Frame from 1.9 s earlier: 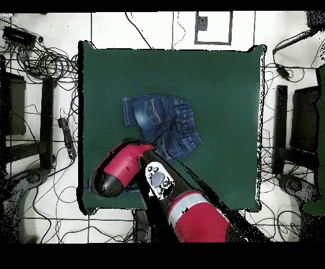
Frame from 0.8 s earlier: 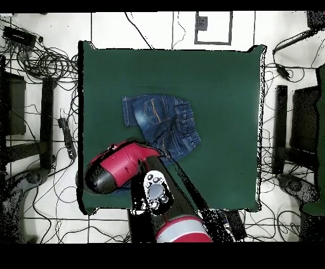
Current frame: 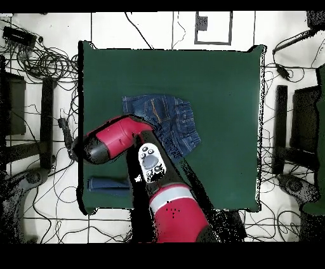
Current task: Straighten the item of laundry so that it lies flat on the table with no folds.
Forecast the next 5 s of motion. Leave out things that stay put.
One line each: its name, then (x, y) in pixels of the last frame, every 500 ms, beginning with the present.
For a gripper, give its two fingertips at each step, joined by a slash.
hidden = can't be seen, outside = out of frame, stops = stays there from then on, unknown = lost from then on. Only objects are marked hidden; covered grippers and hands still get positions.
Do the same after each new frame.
blue denim jeans: (155, 138) (155, 138) (155, 138) (155, 138) (155, 138) (155, 137) (157, 136) (160, 136) (160, 136) (161, 135) (163, 134)
gripper: (113, 131)/(113, 131) (120, 126)/(120, 126) (129, 123)/(129, 123) (138, 112)/(138, 112) (142, 102)/(142, 102) (155, 105)/(155, 105) (173, 109)/(173, 109) (181, 113)/(181, 113) (181, 113)/(181, 113) (184, 113)/(184, 113) (188, 113)/(188, 113)

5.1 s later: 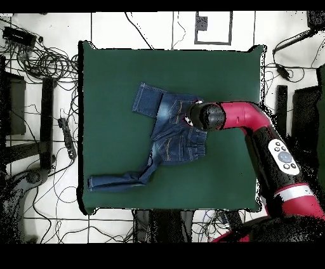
blue denim jeans: (164, 134) (164, 134) (164, 134) (165, 133) (168, 130) (173, 127) stops
gripper: (188, 112)/(188, 112) (189, 112)/(189, 112) (189, 112)/(189, 112) (190, 109)/(190, 109) (196, 105)/(196, 105) (219, 101)/(219, 101) (250, 93)/(250, 93) (250, 100)/(250, 100) (226, 118)/(226, 118) (221, 130)/(221, 130) (221, 137)/(221, 137)

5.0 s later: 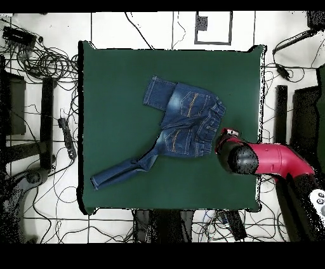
blue denim jeans: (174, 126) (174, 126) (174, 126) (174, 126) (174, 126) (174, 126) (174, 126) (174, 126) (175, 127) (177, 127) (181, 127)
gripper: (221, 137)/(221, 137) (211, 146)/(211, 146) (199, 154)/(199, 154) (185, 159)/(185, 159) (171, 159)/(171, 159) (166, 152)/(166, 152) (166, 144)/(166, 144) (168, 143)/(168, 143) (169, 143)/(169, 143) (179, 145)/(179, 145) (205, 146)/(205, 146)

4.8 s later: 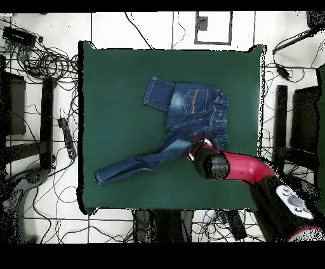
gripper: (194, 145)/(194, 145) (214, 145)/(214, 145) (217, 135)/(217, 135) (211, 135)/(211, 135) (191, 134)/(191, 134) (176, 132)/(176, 132) (175, 120)/(175, 120) (177, 114)/(177, 114) (176, 114)/(176, 114) (186, 115)/(186, 115) (192, 114)/(192, 114)

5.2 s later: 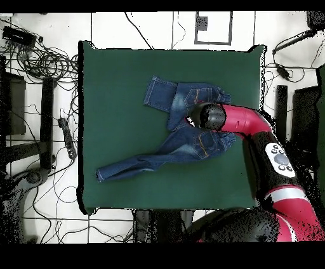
blue denim jeans: (184, 126) (188, 128) (197, 130) (203, 132) (206, 135) stops
gripper: (193, 114)/(193, 114) (209, 118)/(209, 118) (224, 127)/(224, 127) (231, 131)/(231, 131) (237, 139)/(237, 139) (238, 146)/(238, 146) (235, 152)/(235, 152) (226, 158)/(226, 158) (215, 163)/(215, 163) (208, 171)/(208, 171) (202, 181)/(202, 181)

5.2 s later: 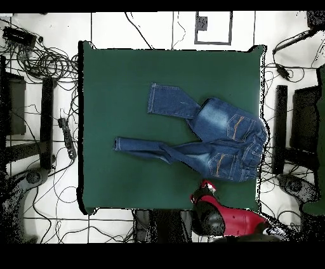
gripper: (199, 185)/(199, 185) (196, 187)/(196, 187) (189, 196)/(189, 196) (180, 208)/(180, 208) (179, 204)/(179, 204) (172, 200)/(172, 200) (163, 198)/(163, 198) (159, 198)/(159, 198) (157, 196)/(157, 196) (156, 186)/(156, 186) (154, 179)/(154, 179)

